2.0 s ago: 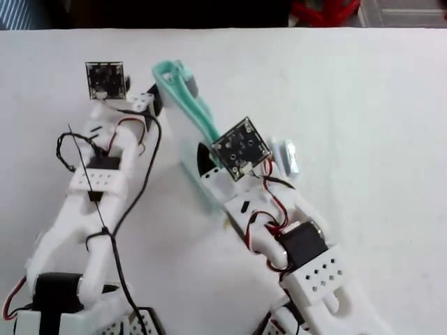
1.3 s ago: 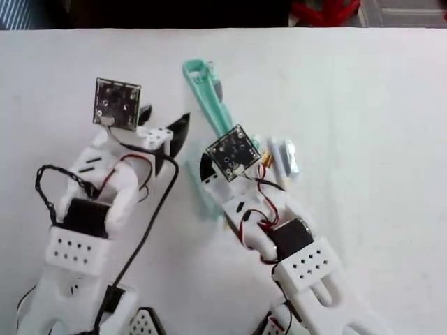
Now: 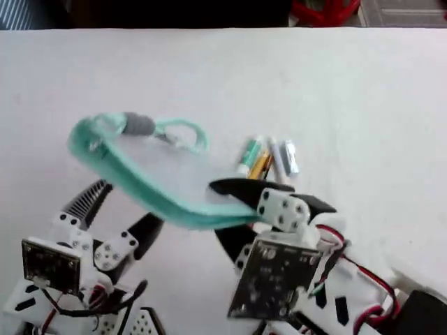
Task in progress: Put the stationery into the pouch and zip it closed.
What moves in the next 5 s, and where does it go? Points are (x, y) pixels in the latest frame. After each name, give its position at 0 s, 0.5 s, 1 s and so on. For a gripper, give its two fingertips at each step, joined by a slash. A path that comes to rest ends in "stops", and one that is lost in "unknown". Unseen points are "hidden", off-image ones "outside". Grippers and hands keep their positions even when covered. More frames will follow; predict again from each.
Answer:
clear pouch with mint trim: (173, 177) (172, 207) (171, 237) (170, 216) (169, 182) (170, 153) (183, 145) (176, 151) (177, 158) (180, 163) (182, 171)
left gripper: (111, 181)/(165, 211) (100, 199)/(156, 225) (89, 216)/(147, 239) (97, 197)/(155, 217) (110, 169)/(168, 187) (121, 147)/(178, 162) (130, 151)/(183, 161) (127, 133)/(176, 128) (140, 131)/(189, 127) (150, 133)/(176, 134) (148, 131)/(162, 132)
right gripper: (207, 200)/(209, 185) (201, 225)/(200, 210) (195, 250)/(190, 235) (187, 224)/(186, 211) (178, 186)/(182, 174) (171, 151)/(180, 141) (172, 133)/(181, 126) (169, 142)/(178, 136) (173, 154)/(181, 147) (172, 165)/(181, 157) (168, 179)/(177, 165)

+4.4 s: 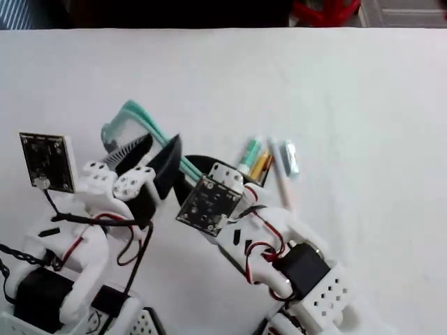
clear pouch with mint trim: (180, 162) (182, 170) (184, 179) (190, 187) (193, 171) (192, 163) (196, 167) (194, 169) (190, 167) (179, 144) (158, 107)
left gripper: (150, 133)/(179, 134) (149, 132)/(164, 132) (147, 131)/(153, 132) (145, 138)/(158, 137) (140, 148)/(181, 142) (136, 124)/(177, 109) (145, 134)/(183, 123) (149, 135)/(170, 129) (152, 134)/(159, 131) (146, 119)/(153, 117) (135, 98)/(144, 97)
right gripper: (172, 163)/(182, 156) (169, 177)/(178, 163) (167, 188)/(175, 172) (171, 183)/(177, 175) (179, 162)/(185, 155) (180, 154)/(186, 147) (180, 157)/(185, 150) (175, 160)/(180, 154) (175, 164)/(185, 152) (208, 157)/(241, 130) (282, 108)/(322, 99)

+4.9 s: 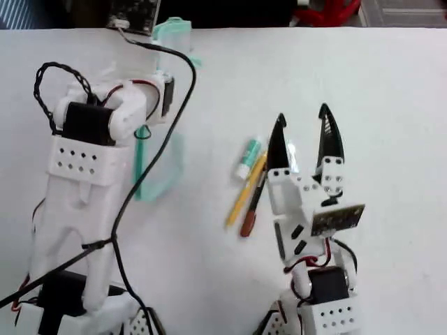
clear pouch with mint trim: (162, 112) (140, 89) (161, 118) (173, 135) (183, 146) (178, 142) (175, 139) (177, 141) (180, 142) (176, 139) (172, 137)
left gripper: (142, 100)/(149, 99) (105, 91)/(127, 88) (136, 138)/(153, 132) (158, 150)/(171, 148) (164, 159)/(177, 158) (158, 158)/(172, 155) (156, 156)/(170, 155) (158, 157)/(172, 155) (160, 158)/(174, 156) (155, 156)/(169, 153) (150, 154)/(164, 151)
right gripper: (281, 113)/(324, 103) (284, 86)/(312, 81) (252, 80)/(281, 76) (207, 61)/(236, 58) (192, 92)/(220, 83) (182, 100)/(209, 91) (178, 97)/(203, 87) (178, 98)/(200, 85) (187, 97)/(196, 89) (160, 103)/(179, 85) (132, 108)/(162, 82)

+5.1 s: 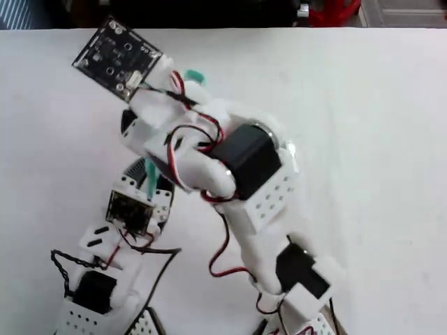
clear pouch with mint trim: (171, 136) (171, 137) (172, 138) (172, 138) (167, 140) stops
left gripper: (149, 154)/(163, 150) (148, 153)/(163, 149) (148, 152)/(163, 148) (147, 151)/(163, 148) (143, 152)/(159, 147) stops
right gripper: (126, 110)/(159, 82) (138, 103)/(166, 79) (149, 96)/(174, 77) (156, 97)/(175, 80) (144, 121)/(161, 99) (144, 112)/(167, 85) (147, 103)/(179, 67) (146, 108)/(180, 61) (139, 131)/(153, 86) (140, 134)/(146, 125) (132, 164)/(136, 156)

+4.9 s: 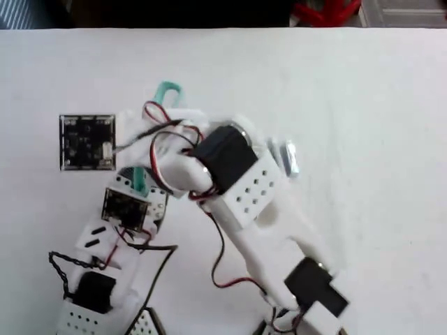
clear pouch with mint trim: (164, 141) (163, 139) (164, 139) (166, 140) (167, 141) (166, 140) (169, 141) (174, 146) (173, 145) (174, 137) (175, 129)
left gripper: (141, 152)/(159, 147) (140, 151)/(158, 145) (140, 151)/(158, 146) (142, 151)/(161, 146) (144, 150)/(162, 146) (144, 150)/(162, 145) (147, 150)/(163, 147) (158, 145)/(179, 150) (152, 147)/(193, 158) (144, 150)/(199, 162) (145, 150)/(176, 155)
right gripper: (134, 158)/(138, 149) (124, 191)/(128, 181) (152, 125)/(182, 83) (156, 110)/(184, 72) (156, 108)/(173, 83) (164, 104)/(176, 90) (169, 113)/(177, 102) (168, 126)/(174, 118) (164, 122)/(170, 114) (167, 110)/(174, 103) (175, 101)/(182, 94)

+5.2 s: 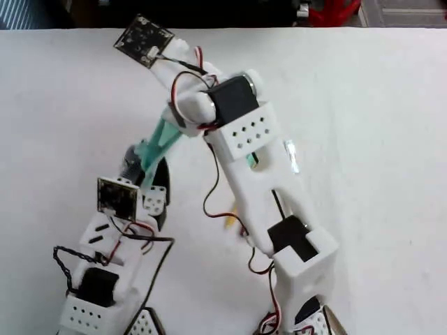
clear pouch with mint trim: (174, 128) (188, 136) (179, 137) (170, 137) (175, 140) (180, 142) (183, 141) (182, 140) stops
left gripper: (147, 152)/(164, 155) (166, 162)/(182, 164) (161, 159)/(177, 160) (155, 156)/(172, 156) (157, 158)/(174, 160) (160, 161)/(175, 163) (162, 161)/(176, 163) (162, 159)/(176, 161) (162, 159)/(176, 161) (164, 157)/(178, 158) (164, 156)/(178, 157)
right gripper: (175, 101)/(182, 94) (188, 106)/(196, 98) (183, 116)/(203, 96) (179, 126)/(210, 93) (216, 133)/(245, 110) (253, 140)/(280, 128) (274, 147)/(302, 141) (273, 153)/(302, 146) (279, 156)/(298, 152) (283, 157)/(296, 154) (307, 130)/(322, 126)

